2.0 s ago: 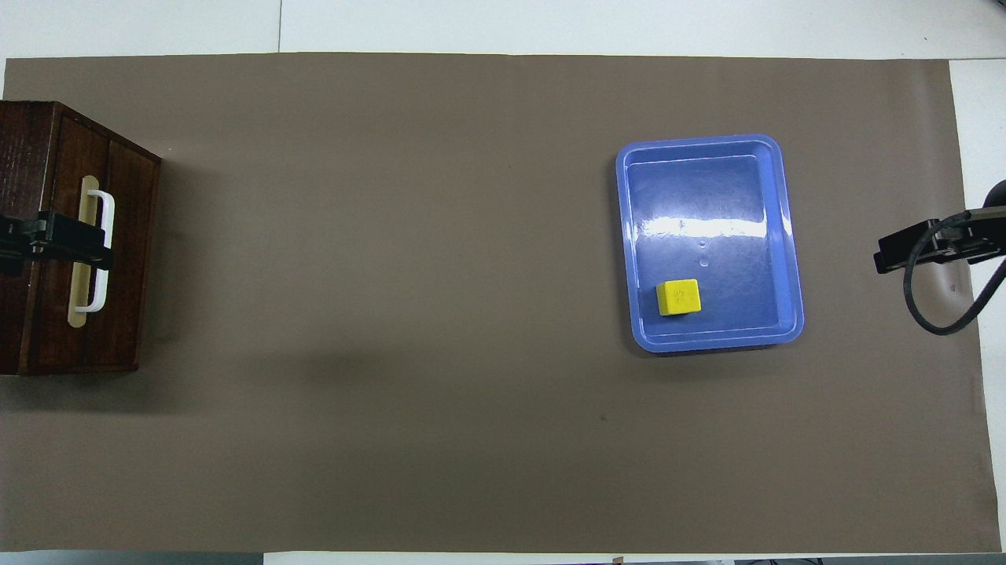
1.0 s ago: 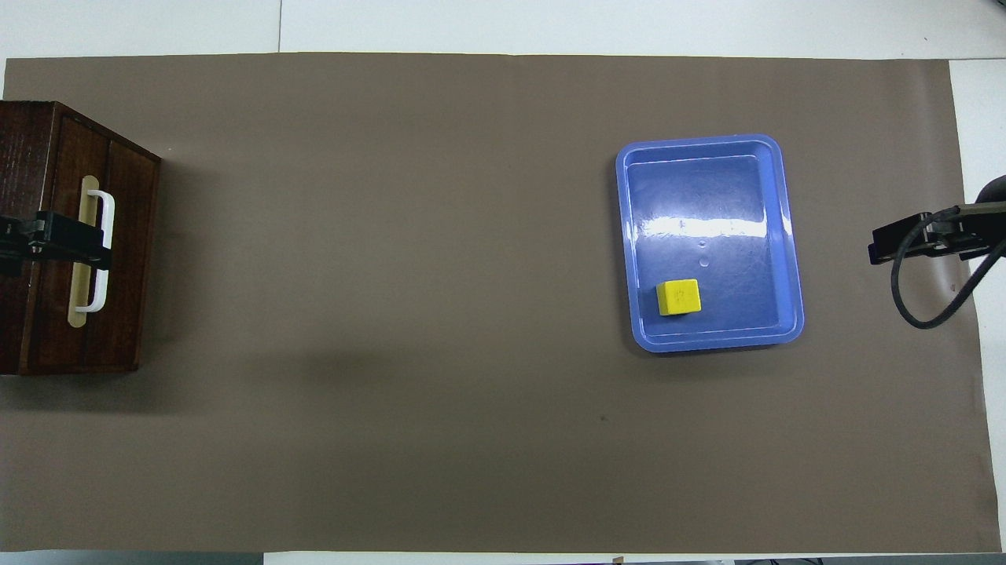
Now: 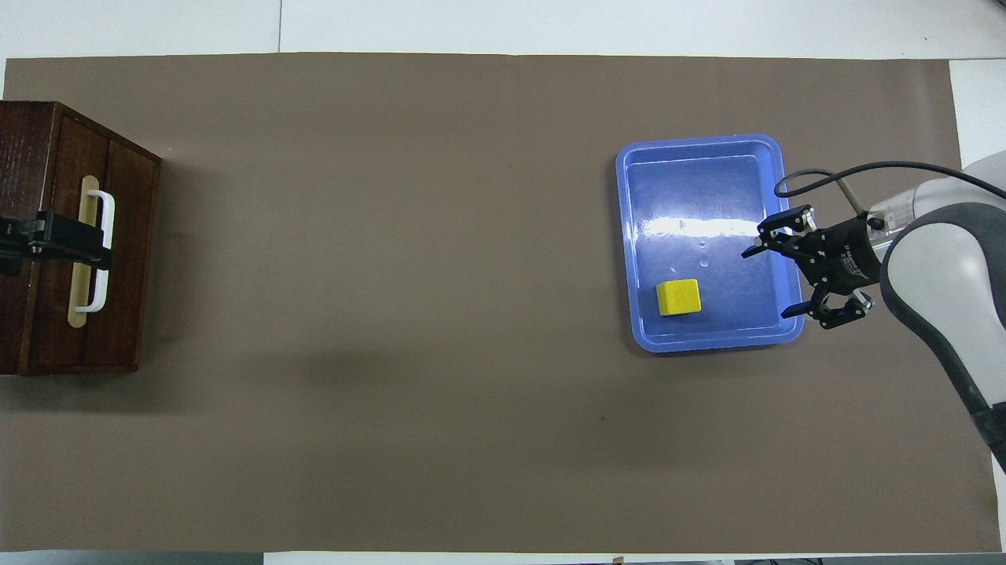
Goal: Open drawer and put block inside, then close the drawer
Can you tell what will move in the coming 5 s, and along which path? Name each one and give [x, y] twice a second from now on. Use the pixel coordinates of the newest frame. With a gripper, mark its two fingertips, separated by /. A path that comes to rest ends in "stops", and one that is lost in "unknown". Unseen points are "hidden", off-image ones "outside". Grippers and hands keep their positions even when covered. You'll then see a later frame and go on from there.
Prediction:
yellow block: [679, 297] [679, 297] [679, 297] [679, 297] [679, 297] [678, 296] [675, 294] [669, 291] [659, 260] [570, 244] [496, 247]
wooden drawer with white handle: [28, 246] [28, 246] [28, 246] [28, 246] [28, 246] [45, 246] [87, 246] [113, 246] stops
robot's left gripper: [100, 261]/[15, 268] [103, 261]/[17, 267] [121, 241]/[34, 241] [165, 229]/[89, 211] [162, 240]/[91, 222] [224, 231]/[155, 224] [268, 235]/[202, 230] [268, 224]/[200, 227] [293, 194]/[233, 230] [326, 194]/[301, 258] [374, 216]/[380, 283]
robot's right gripper: [783, 309]/[745, 254] [732, 313]/[712, 255] [709, 319]/[695, 262] [699, 315]/[686, 260] [695, 316]/[683, 261] [695, 316]/[682, 262] [688, 310]/[679, 271] [677, 304]/[669, 273] [663, 267]/[654, 232] [582, 259]/[572, 220] [496, 266]/[494, 226]

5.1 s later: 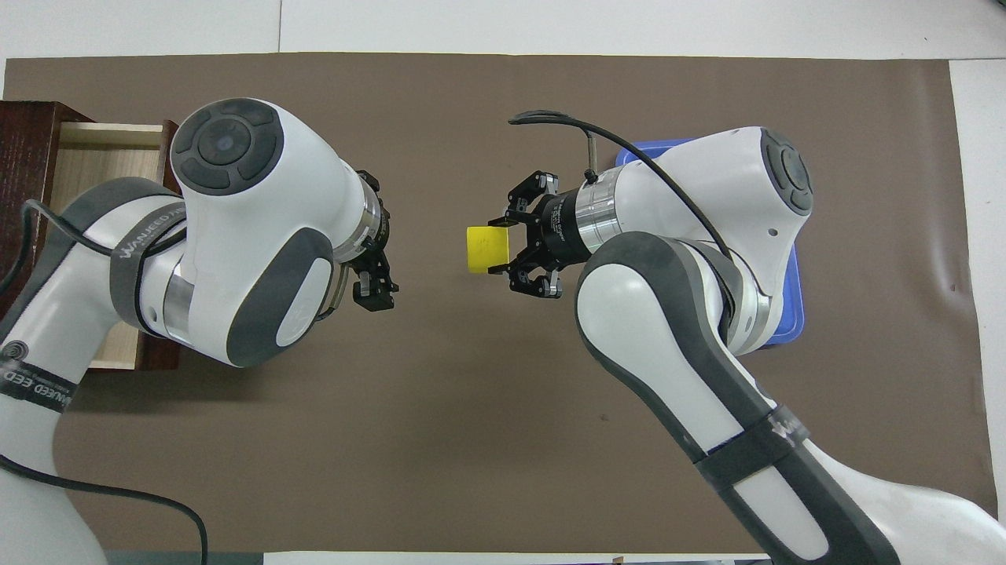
yellow block: [487, 248] [481, 252] [479, 253] [479, 253] [470, 252] [422, 246] [186, 212] [81, 246] [106, 282] [112, 281] [116, 279]
robot's left gripper: [379, 218]/[388, 285] [430, 231]/[440, 299] [458, 222]/[467, 288] [466, 239]/[470, 278] [466, 239]/[470, 277] [409, 228]/[410, 268] [157, 189]/[155, 235] [74, 231]/[71, 273] [101, 264]/[99, 303] [106, 260]/[106, 297] [111, 256]/[111, 303]
robot's right gripper: [494, 268]/[493, 228] [486, 273]/[486, 234] [486, 273]/[486, 234] [486, 274]/[486, 235] [486, 275]/[486, 234] [495, 285]/[494, 216] [579, 260]/[572, 190] [745, 268]/[698, 213] [881, 256]/[811, 238] [971, 242]/[886, 251] [985, 261]/[898, 268]

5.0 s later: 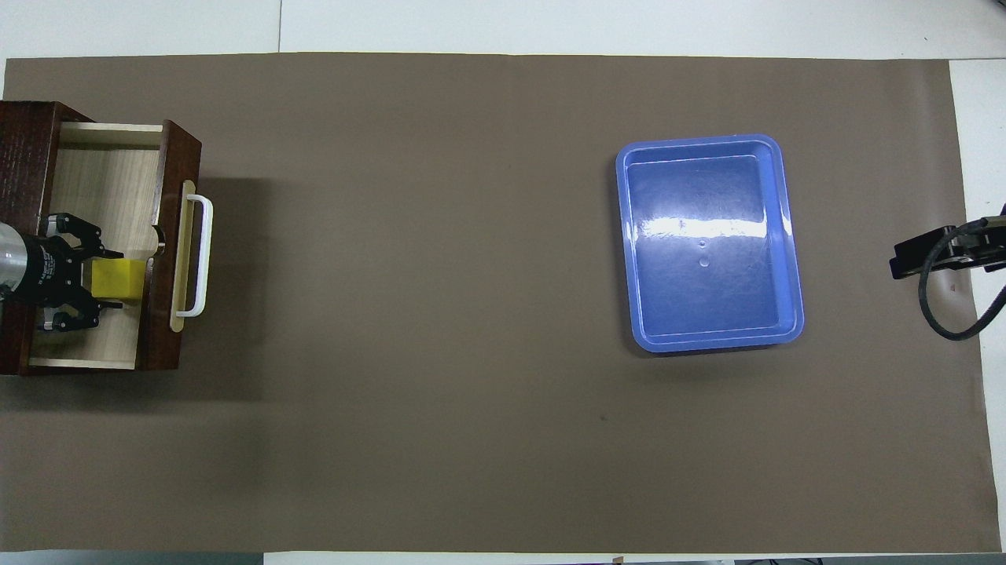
yellow block: [116, 279] [118, 278] [118, 278] [106, 281] [86, 279] hidden hidden hidden hidden hidden hidden
wooden drawer with white handle: [113, 246] [113, 246] [113, 246] [102, 246] [81, 246] [31, 246] stops
robot's left gripper: [111, 256]/[111, 303] [105, 215]/[103, 286] [194, 222]/[180, 287] [166, 223]/[155, 286] [104, 218]/[95, 282] [73, 221]/[63, 285] [71, 223]/[59, 287] [114, 233]/[87, 296] [140, 252]/[76, 303] [154, 274]/[75, 293] [158, 269]/[77, 278]

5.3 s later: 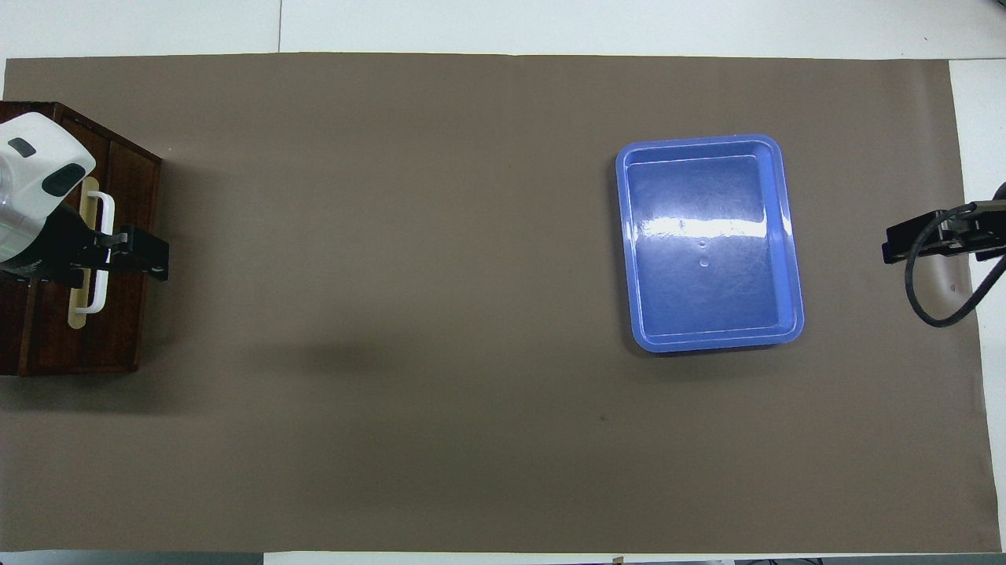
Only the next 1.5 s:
robot's left gripper: [158, 272]/[78, 280] [139, 276]/[54, 279] [139, 280]/[56, 283] [136, 273]/[54, 279]

